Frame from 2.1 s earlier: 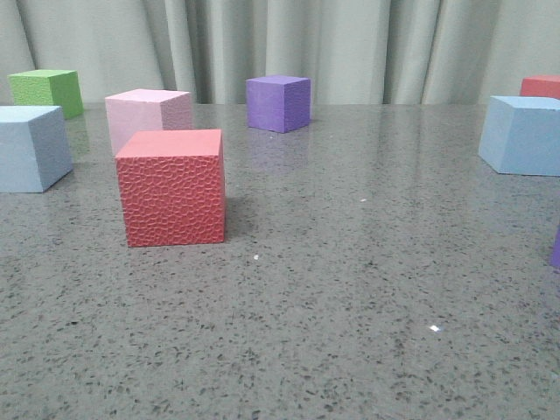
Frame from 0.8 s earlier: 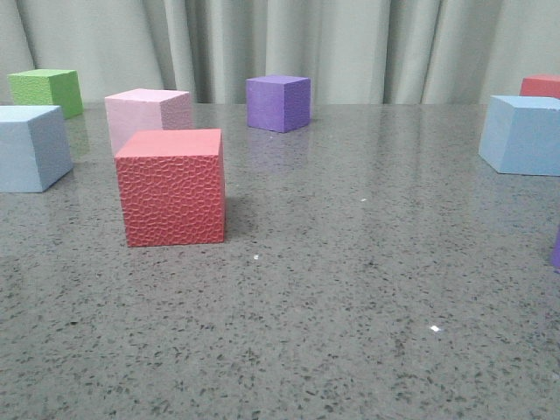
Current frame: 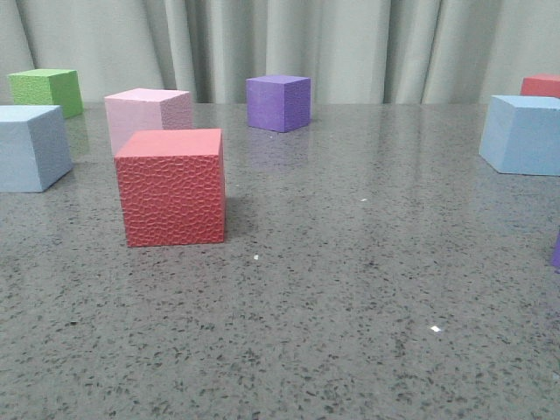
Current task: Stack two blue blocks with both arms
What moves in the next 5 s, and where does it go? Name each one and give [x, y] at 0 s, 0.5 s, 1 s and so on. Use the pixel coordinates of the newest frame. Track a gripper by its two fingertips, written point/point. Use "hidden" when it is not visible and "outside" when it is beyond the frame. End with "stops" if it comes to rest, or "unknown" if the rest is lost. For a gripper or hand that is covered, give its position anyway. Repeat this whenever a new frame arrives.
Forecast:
light blue block: [528, 135] [528, 135] [528, 135] [528, 135] [528, 135] [528, 135] [521, 127] [470, 94] [353, 91] [296, 111] [286, 130]
robot's right gripper: outside outside outside outside [517, 53]/outside [492, 116]/[555, 124] [495, 119]/[549, 126] [437, 66]/[486, 76] [316, 76]/[367, 90] [274, 87]/[322, 106] [264, 80]/[316, 103]

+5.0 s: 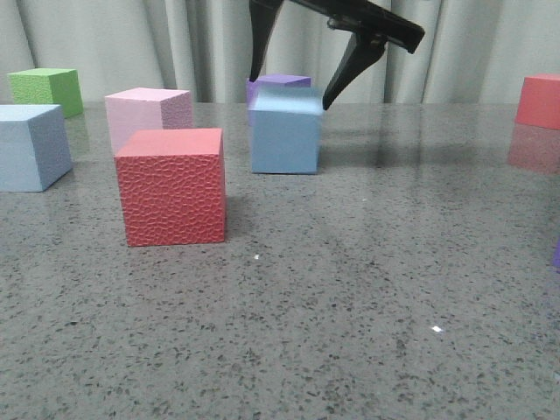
light blue block: [286, 130] [270, 136] stops
light blue block: [21, 148] [21, 148] [21, 148] [21, 148] [21, 148] [21, 148] [21, 148] [19, 146] [22, 118] [72, 19] [158, 4]
robot's left gripper: outside outside outside outside outside outside outside/[34, 79] outside/[34, 109] outside/[30, 86] outside outside
robot's right gripper: [264, 80]/[316, 103] [262, 79]/[316, 104] [293, 40]/[356, 60] outside/[469, 15] outside outside outside outside outside outside outside

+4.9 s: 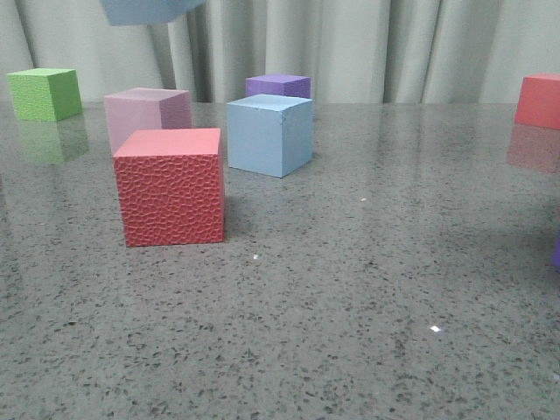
light blue block: [150, 0] [191, 21] [232, 41] [259, 59] [264, 68] stops
robot's left gripper: outside outside [236, 22]/[279, 11] [241, 22]/[285, 9] [238, 23]/[288, 8] outside outside outside outside outside outside

